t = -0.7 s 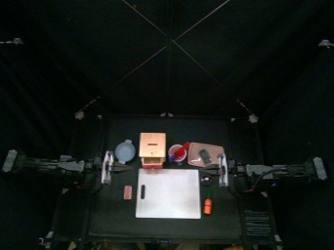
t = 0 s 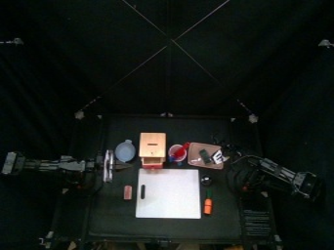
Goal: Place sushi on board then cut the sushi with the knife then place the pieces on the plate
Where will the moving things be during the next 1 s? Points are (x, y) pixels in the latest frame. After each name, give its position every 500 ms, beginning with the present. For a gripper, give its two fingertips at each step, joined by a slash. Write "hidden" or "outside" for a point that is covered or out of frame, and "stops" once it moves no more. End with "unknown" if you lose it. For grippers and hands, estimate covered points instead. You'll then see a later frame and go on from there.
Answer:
right gripper: (212, 164)/(214, 159) (207, 165)/(210, 156) (204, 165)/(207, 156)

